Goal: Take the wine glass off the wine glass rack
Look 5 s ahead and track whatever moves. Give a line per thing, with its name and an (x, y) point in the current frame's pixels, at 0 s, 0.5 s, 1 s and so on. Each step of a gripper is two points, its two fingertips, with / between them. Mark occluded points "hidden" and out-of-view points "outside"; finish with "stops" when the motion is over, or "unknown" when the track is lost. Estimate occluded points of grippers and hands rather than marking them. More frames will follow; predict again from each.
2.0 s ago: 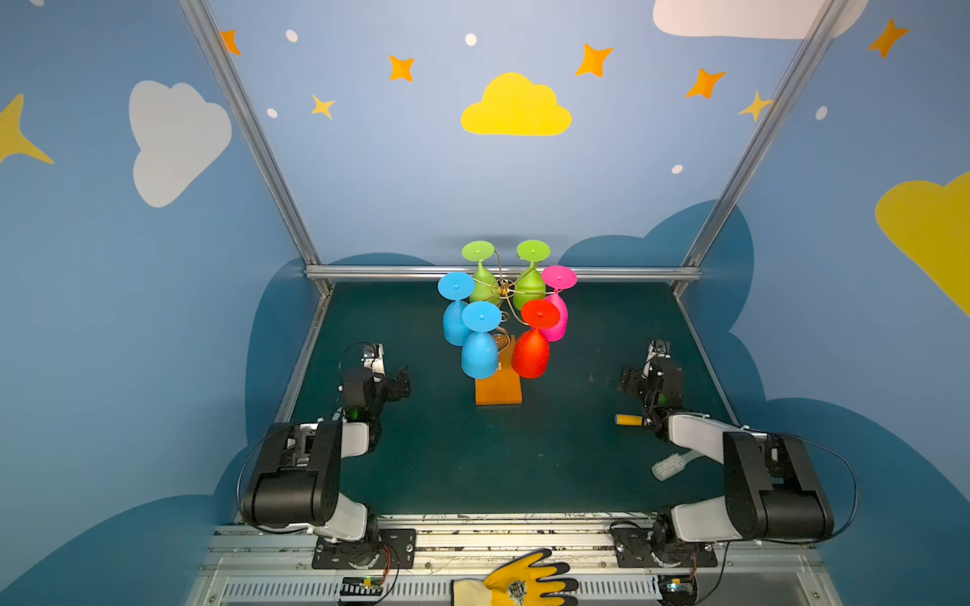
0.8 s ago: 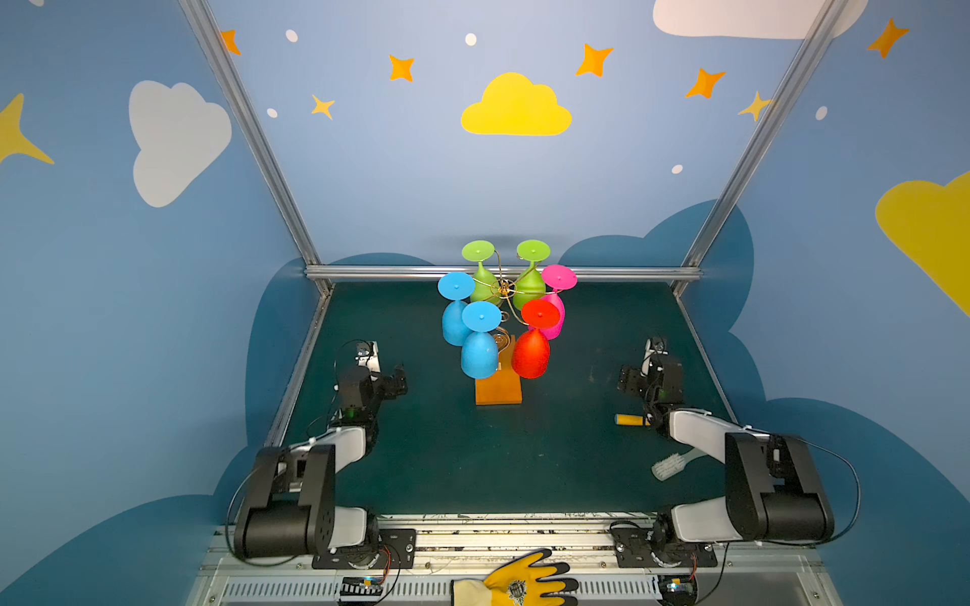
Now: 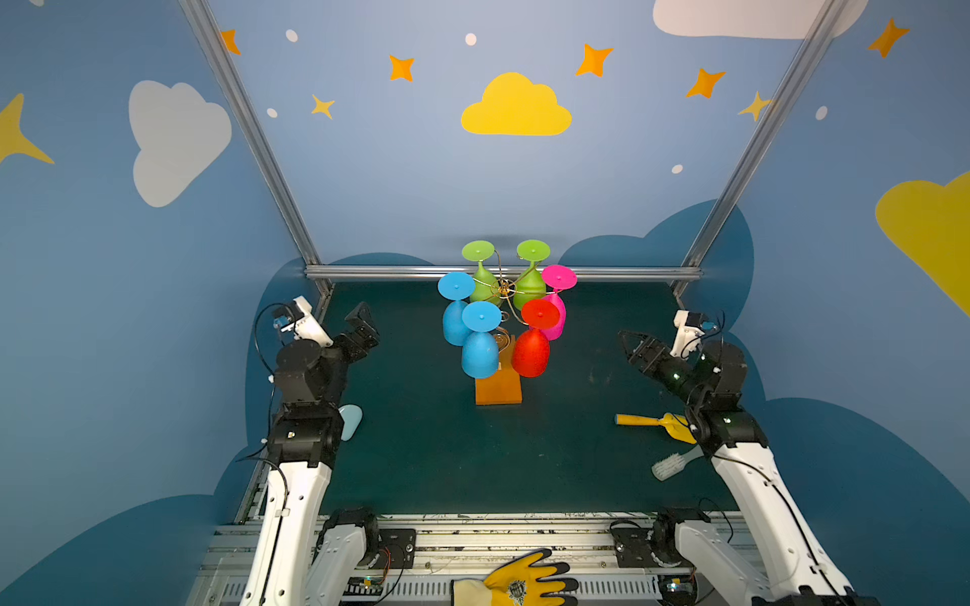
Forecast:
red wine glass: (533, 342) (533, 342) (533, 342) (533, 342) (532, 335) (533, 329) (535, 332) (539, 331) (533, 333) (524, 332) (521, 325)
left gripper: (362, 301)/(365, 303) (374, 339)/(377, 341) stops
right gripper: (621, 336)/(624, 332) (580, 323)/(582, 318) (561, 317)/(562, 311) (550, 315)/(550, 309) (549, 315)/(549, 312) (547, 314)/(547, 311) (549, 315)/(549, 312) (552, 316)/(552, 313) (547, 318)/(547, 315) (537, 316)/(537, 313) (532, 308)/(532, 305)

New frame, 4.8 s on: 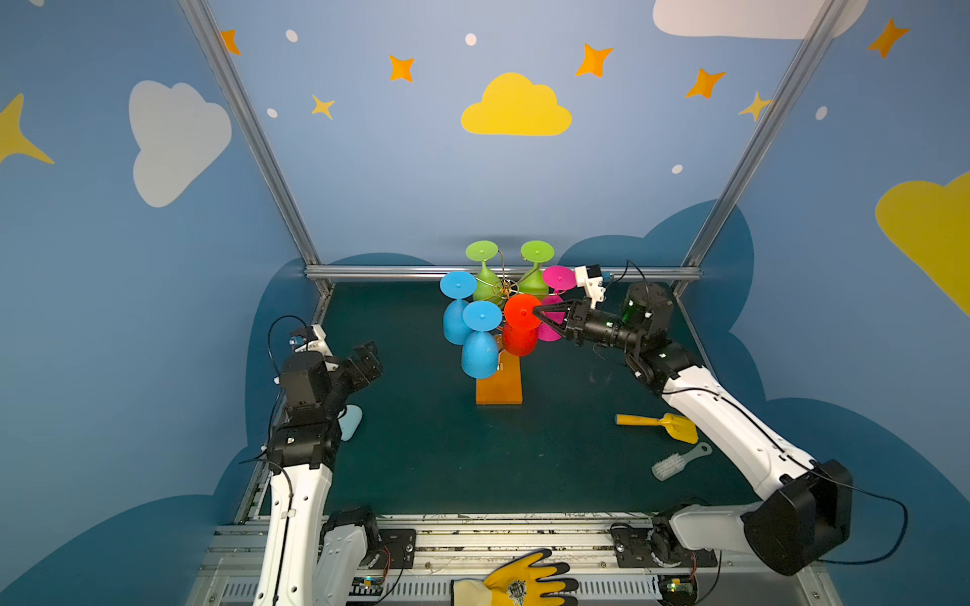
red wine glass: (521, 327) (521, 322) (534, 318) (547, 317) (567, 336) (603, 314) (578, 297) (554, 291) (544, 293) (534, 287) (536, 284)
left gripper: (371, 342)/(374, 344) (371, 342)/(374, 344) (371, 342)/(374, 344) (371, 342)/(374, 344) (370, 342)/(373, 344) (403, 305)/(408, 309) (477, 297)/(480, 303) (529, 297)/(529, 302) (532, 295)/(532, 300) (526, 283)/(526, 287) (526, 275)/(526, 280)
right gripper: (533, 311)/(533, 308) (531, 304)/(531, 301) (545, 301)/(546, 298) (559, 301)/(561, 298) (579, 324)/(580, 321) (608, 314)/(609, 309) (582, 304)/(584, 299) (558, 301)/(560, 297) (551, 301)/(557, 295) (566, 310)/(591, 288) (555, 316)/(589, 278)

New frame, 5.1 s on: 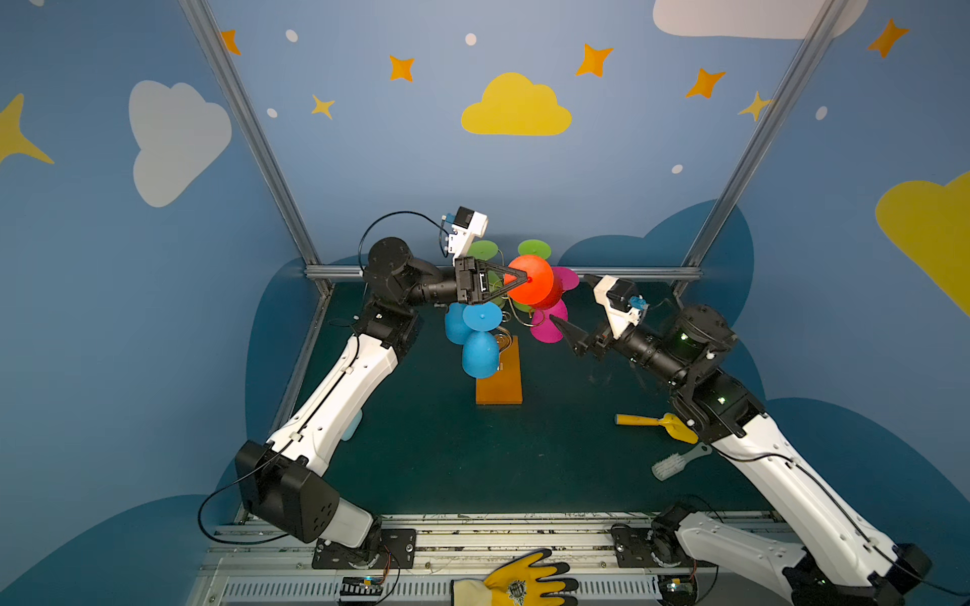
red wine glass: (537, 283) (538, 283) (537, 282) (541, 277) (566, 286) (573, 308) (554, 315) (545, 317) (548, 319) (546, 301) (545, 291)
left gripper: (527, 274)/(527, 279) (527, 274)/(527, 279) (524, 271)/(524, 276) (516, 268)/(516, 272) (495, 267)/(509, 282) (488, 278)/(505, 293) (504, 269)/(512, 286) (511, 274)/(515, 283) (512, 278)/(515, 283) (498, 272)/(501, 275) (491, 269)/(494, 272)
right gripper: (550, 317)/(585, 276) (533, 306)/(570, 273) (527, 306)/(558, 270) (525, 300)/(557, 272) (545, 309)/(580, 289) (555, 331)/(590, 314) (539, 340)/(574, 321) (531, 344)/(566, 323) (534, 344)/(571, 323) (559, 331)/(588, 311) (586, 315)/(606, 302)

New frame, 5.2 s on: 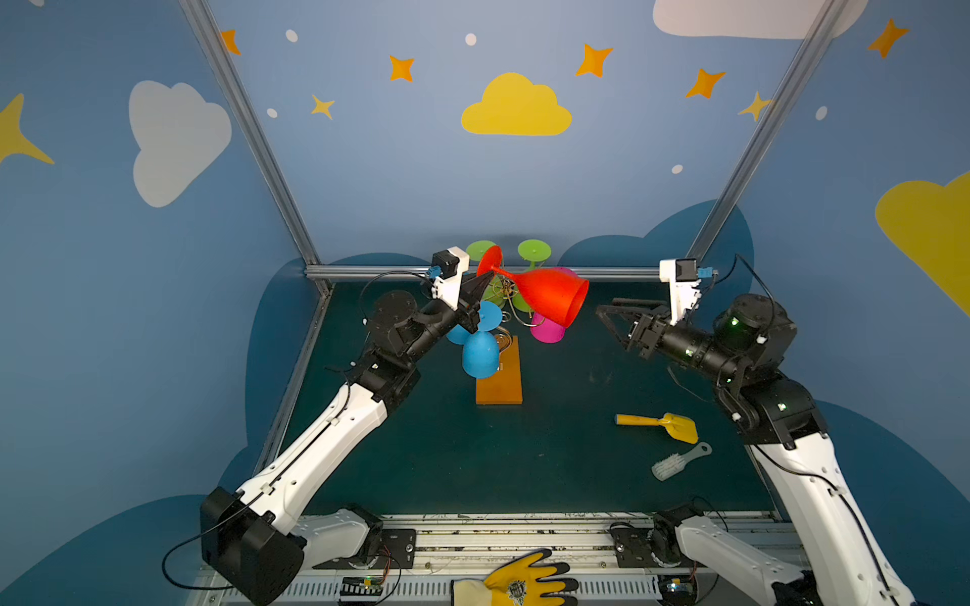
red wine glass: (546, 291) (546, 291) (546, 289) (546, 289) (581, 288) (640, 313) (636, 326) (611, 308) (599, 305) (591, 312) (591, 314)
left gripper: (491, 270)/(494, 273) (493, 271)/(496, 274) (494, 271)/(497, 274) (489, 270)/(498, 275) (457, 267)/(483, 276) (399, 278)/(425, 278) (360, 299)/(387, 298) (349, 320)/(376, 320) stops
right gripper: (596, 309)/(612, 300) (583, 300)/(590, 295) (575, 295)/(579, 291) (574, 296)/(579, 290) (612, 300)/(617, 293) (671, 326)/(675, 319) (658, 331)/(661, 324) (621, 303)/(624, 297) (608, 300)/(611, 295) (599, 305)/(602, 300) (599, 305)/(603, 298)

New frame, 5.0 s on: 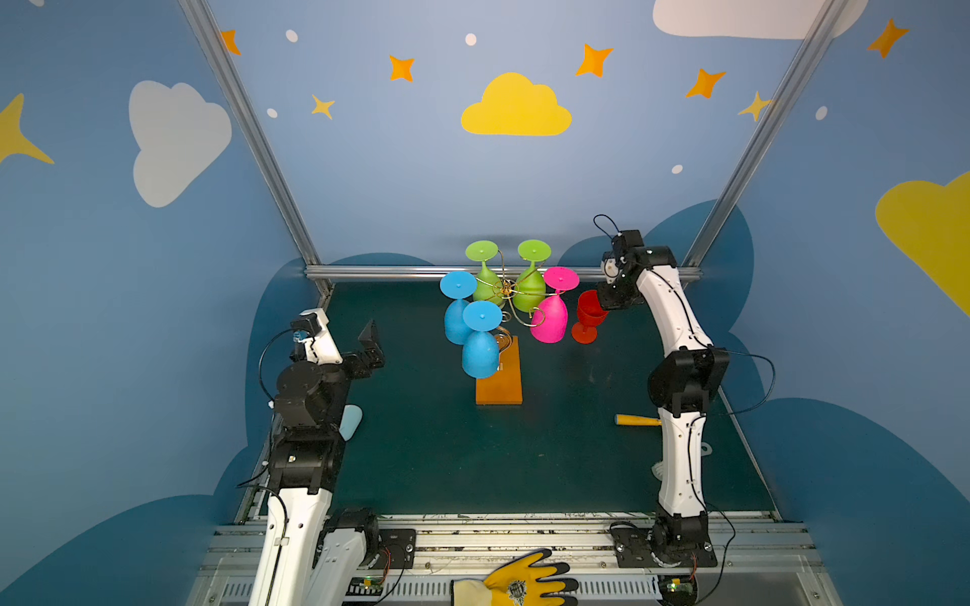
right gripper: (599, 305)/(603, 298) (606, 291)/(611, 285) (611, 278)/(617, 272) (599, 276)/(602, 270) (578, 273)/(581, 267) (567, 271)/(569, 266) (565, 268)/(566, 264) (564, 263)/(566, 260) (567, 267)/(569, 264) (563, 271)/(564, 268) (554, 267)/(556, 264)

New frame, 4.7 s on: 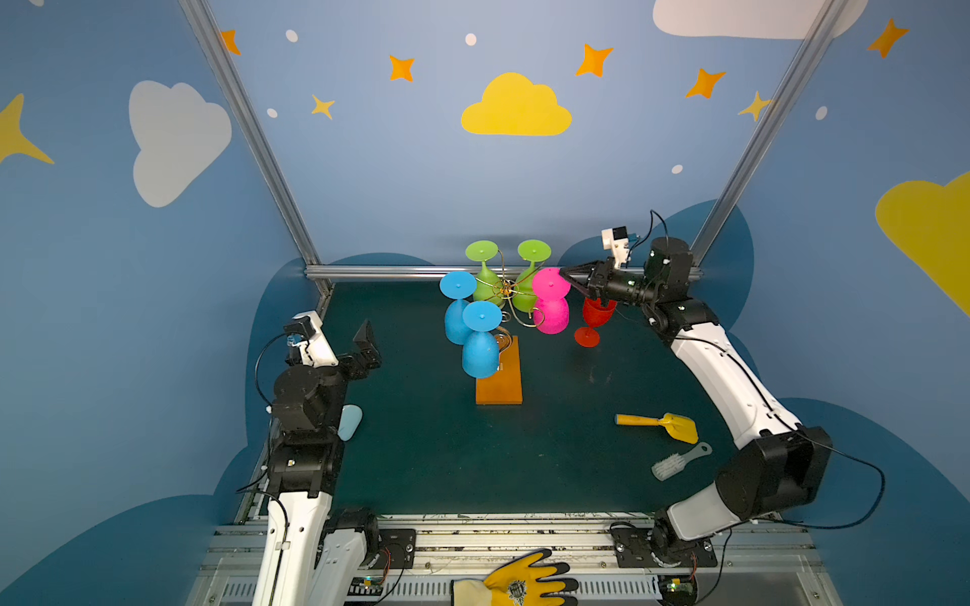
pink wine glass: (550, 303) (543, 296) (541, 289) (559, 288) (577, 286) (596, 289) (599, 286) (587, 286) (577, 288) (569, 291) (562, 292)
left gripper: (341, 320)/(368, 320) (340, 320)/(367, 320) (338, 320)/(365, 320) (338, 320)/(365, 320) (338, 320)/(365, 320) (344, 303)/(383, 301) (459, 280)/(474, 292) (514, 284)/(522, 293) (550, 286)/(552, 294) (564, 287)/(564, 292) (561, 283)/(561, 288)
right gripper: (559, 273)/(561, 270) (551, 264)/(552, 261) (547, 256)/(549, 253) (568, 256)/(569, 253) (588, 256)/(590, 253) (603, 264)/(605, 261) (602, 267)/(603, 262) (592, 269)/(593, 264) (582, 273)/(584, 268) (574, 277)/(576, 272) (574, 281)/(583, 270)

